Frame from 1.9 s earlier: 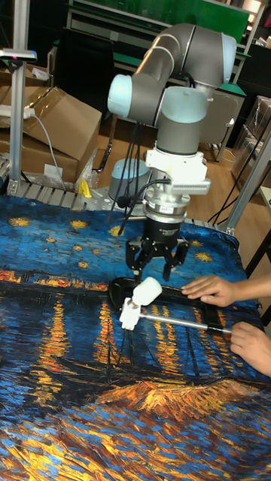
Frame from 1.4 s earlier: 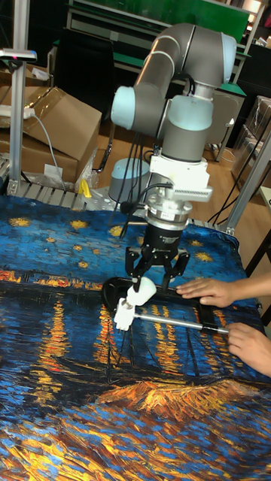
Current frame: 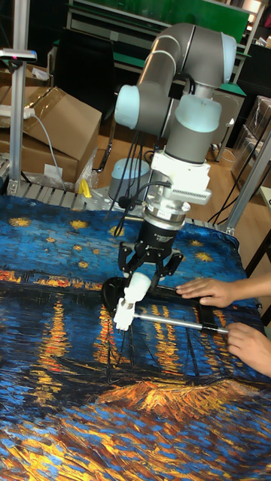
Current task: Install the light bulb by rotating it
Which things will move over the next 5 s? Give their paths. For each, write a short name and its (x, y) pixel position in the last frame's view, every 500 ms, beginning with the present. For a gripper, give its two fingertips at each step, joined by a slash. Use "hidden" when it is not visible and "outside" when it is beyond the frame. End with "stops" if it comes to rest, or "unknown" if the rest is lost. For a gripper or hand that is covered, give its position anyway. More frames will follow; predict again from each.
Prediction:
white light bulb: (137, 289) (137, 289) (137, 289) (136, 290) (136, 290) (135, 291) (133, 292) (133, 292) stops
white bulb socket: (124, 314) (124, 314) (124, 314) (124, 315) (124, 317) (124, 318) (124, 318) (124, 319) stops
black two-finger gripper: (125, 288)/(152, 292) (126, 289)/(152, 293) (127, 289)/(152, 294) (127, 289)/(151, 294) (127, 289)/(148, 295) (126, 289)/(146, 295) (125, 290)/(145, 295) (125, 292)/(145, 295) (125, 293)/(145, 296) (125, 294)/(145, 296) (125, 296)/(144, 297)

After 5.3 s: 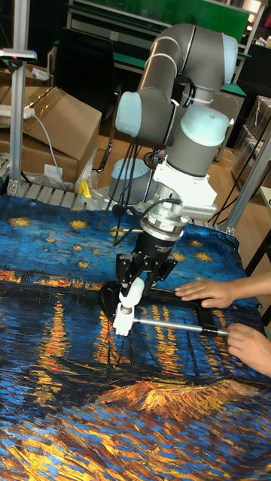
black two-finger gripper: (124, 297)/(144, 297) (124, 298)/(143, 297) (124, 300)/(143, 297) (124, 301)/(142, 297) (124, 301)/(142, 297) (121, 300)/(139, 294) (117, 298)/(136, 291) (115, 296)/(133, 288) (118, 298)/(133, 288) (122, 299)/(133, 289) (123, 300)/(133, 289)

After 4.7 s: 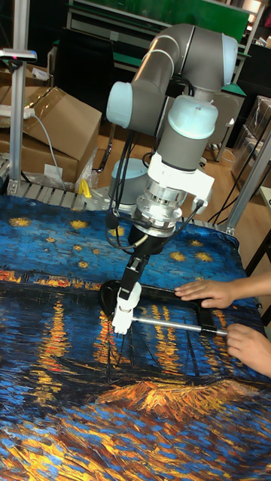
black two-finger gripper: (123, 300)/(133, 289) (124, 300)/(133, 289) (124, 300)/(134, 289) (124, 301)/(134, 290) (125, 301)/(135, 290) (122, 298)/(136, 291) (119, 296)/(137, 291) (118, 293)/(140, 290) (117, 290)/(144, 287) (117, 288)/(149, 284) (119, 287)/(147, 281)

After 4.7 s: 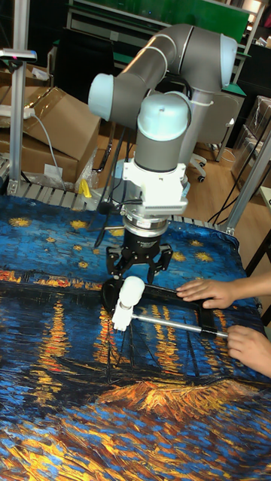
black two-finger gripper: (117, 287)/(150, 283) (120, 287)/(146, 280) (124, 287)/(141, 277) (125, 289)/(139, 277) (126, 292)/(137, 279) (127, 295)/(136, 281) (129, 297)/(137, 283) (130, 299)/(137, 285) (129, 298)/(137, 285) (128, 296)/(136, 284) (127, 295)/(135, 284)

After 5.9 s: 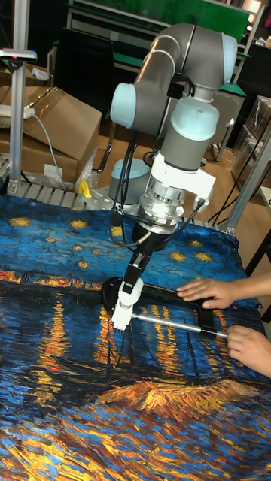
black two-finger gripper: (126, 293)/(135, 283) (127, 293)/(135, 283) (128, 293)/(135, 284) (129, 294)/(136, 284) (129, 294)/(136, 284) (129, 294)/(136, 285) (128, 295)/(136, 285) (127, 295)/(136, 285) (127, 294)/(136, 285) (127, 296)/(136, 286) (126, 298)/(138, 290)

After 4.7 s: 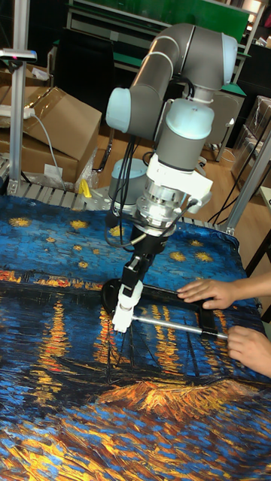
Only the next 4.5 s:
white light bulb: (130, 294) (130, 297) (131, 300) (132, 302) (131, 300) (129, 299) stops
white bulb socket: (123, 318) (123, 321) (124, 324) (124, 327) (123, 325) (122, 324) stops
black two-finger gripper: (127, 297)/(136, 287) (126, 299)/(139, 291) (125, 302)/(141, 296) (124, 304)/(143, 300) (122, 300)/(144, 297) (120, 297)/(145, 293) (118, 293)/(145, 290) (117, 288)/(143, 282) (117, 281)/(142, 274) (118, 270)/(140, 264)

